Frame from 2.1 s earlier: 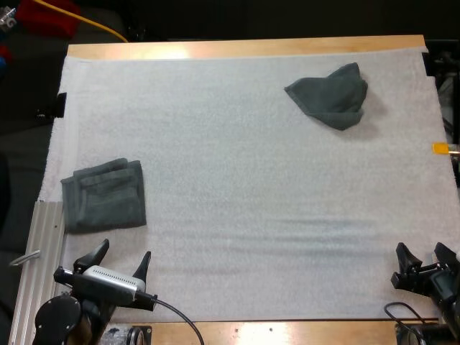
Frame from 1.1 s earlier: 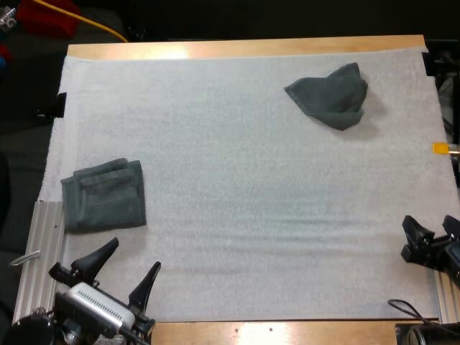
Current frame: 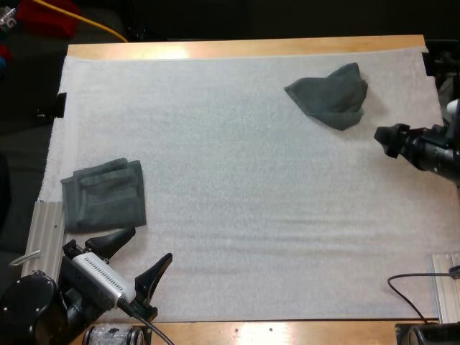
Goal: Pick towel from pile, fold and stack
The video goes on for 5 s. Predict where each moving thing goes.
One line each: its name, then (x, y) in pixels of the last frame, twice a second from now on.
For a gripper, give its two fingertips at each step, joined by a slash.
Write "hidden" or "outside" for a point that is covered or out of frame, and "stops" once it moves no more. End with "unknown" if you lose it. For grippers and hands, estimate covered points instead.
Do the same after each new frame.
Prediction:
dark gray towel: (331, 96) (331, 96) (331, 96) (331, 96) (331, 96) (330, 96) (336, 86) (308, 92) (275, 129) (266, 157) (263, 173)
robot's right gripper: (380, 134)/(416, 131) (367, 116)/(399, 120) (344, 112)/(372, 120) (343, 104)/(369, 116) (338, 107)/(360, 122) (344, 113)/(350, 118) (349, 84)/(351, 85) (323, 58)/(325, 58) (289, 123)/(290, 122) (264, 161)/(272, 151) (255, 186)/(279, 151)

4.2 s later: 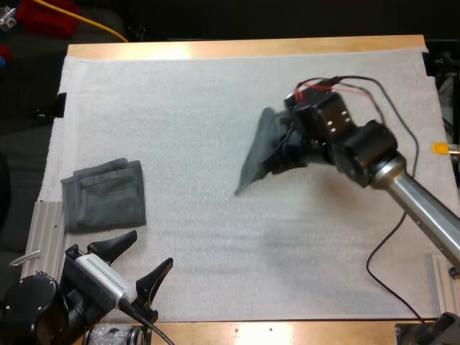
dark gray towel: (268, 147) (265, 163) (261, 179) (258, 195) stops
robot's left gripper: (138, 238)/(170, 260) (138, 238)/(170, 260) (138, 238)/(170, 260) (149, 249)/(177, 273) (154, 252)/(180, 277) (154, 252)/(180, 277) (154, 253)/(180, 277) (156, 263)/(181, 285) stops
robot's right gripper: (279, 136)/(280, 135) (251, 183)/(271, 154) (266, 186)/(291, 150) (282, 199)/(313, 168) (280, 209)/(313, 184) (273, 217)/(305, 198) (259, 239)/(287, 229) (238, 255)/(265, 248) (229, 248)/(255, 248) (223, 239)/(248, 243) (231, 233)/(249, 236)

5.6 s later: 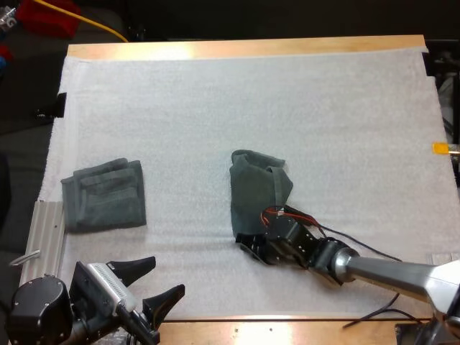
dark gray towel: (259, 195) (262, 195) (258, 185) (258, 189) (261, 191) (265, 191) stops
robot's left gripper: (156, 266)/(181, 287) (156, 266)/(181, 287) (156, 266)/(181, 287) (156, 265)/(181, 287) (161, 269)/(186, 288) (160, 250)/(186, 267) (176, 217)/(198, 224) (203, 213)/(225, 213) (220, 214)/(243, 210) (226, 216)/(247, 209) (239, 225)/(260, 216)
robot's right gripper: (248, 239)/(249, 239) (266, 242)/(267, 242) (242, 188)/(243, 187) (243, 163)/(243, 163) (279, 206)/(280, 205) (305, 216)/(306, 216) stops

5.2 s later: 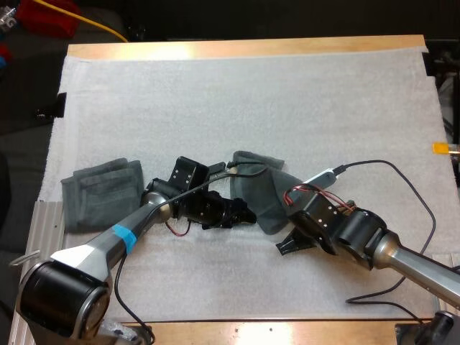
dark gray towel: (265, 191) (265, 191) (265, 191) (264, 191) (262, 191) (255, 190) (249, 211) (257, 246) (255, 243) (257, 235) (259, 231)
robot's left gripper: (240, 224)/(262, 214) (241, 220)/(252, 215) (242, 219)/(243, 219) (230, 203)/(231, 203) (220, 170)/(221, 170) (199, 169)/(200, 169) (188, 203)/(189, 204) (199, 234)/(200, 234) (203, 228)/(204, 228) (215, 210)/(216, 211) (209, 195)/(210, 196)
robot's right gripper: (305, 216)/(306, 215) (305, 216)/(305, 215) (305, 216)/(305, 215) (310, 206)/(311, 206) (313, 180)/(313, 180) (320, 167)/(321, 166) (312, 202)/(312, 201) (323, 232)/(324, 231) (315, 226)/(315, 226) (315, 197)/(315, 196) (315, 194)/(315, 194)

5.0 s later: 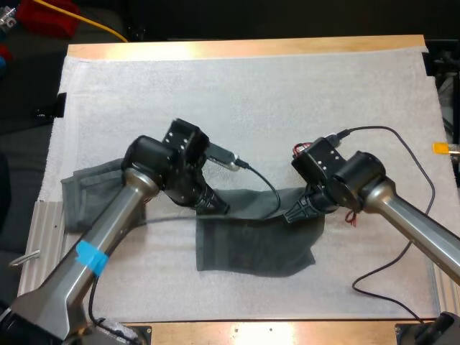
dark gray towel: (259, 231) (259, 229) (259, 224) (259, 219) (259, 215) (259, 210) stops
robot's left gripper: (209, 195)/(210, 196) (219, 195)/(220, 195) (212, 173)/(213, 173) (215, 165)/(216, 165) (198, 155)/(220, 145) (194, 142)/(219, 133) (179, 155)/(207, 150) (159, 176)/(190, 175) (142, 220)/(175, 223) (133, 253)/(166, 257) (142, 275)/(173, 275)
robot's right gripper: (315, 194)/(315, 194) (309, 184)/(310, 183) (309, 167)/(310, 167) (307, 155)/(307, 155) (287, 135)/(310, 133) (293, 134)/(323, 125) (301, 147)/(332, 133) (293, 186)/(324, 168) (319, 213)/(354, 198) (340, 230)/(375, 215) (339, 245)/(373, 232)

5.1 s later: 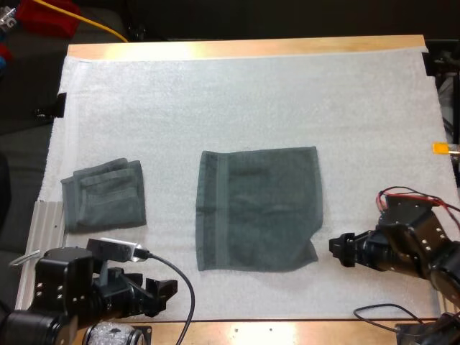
robot's right gripper: (333, 245)/(367, 233) (324, 256)/(355, 248) (318, 256)/(347, 255) (311, 255)/(336, 260) (302, 251)/(326, 256) (297, 247)/(319, 253) (302, 249)/(317, 253) (302, 249)/(317, 254) (312, 251)/(328, 256) (314, 250)/(325, 254) (304, 247)/(315, 251)

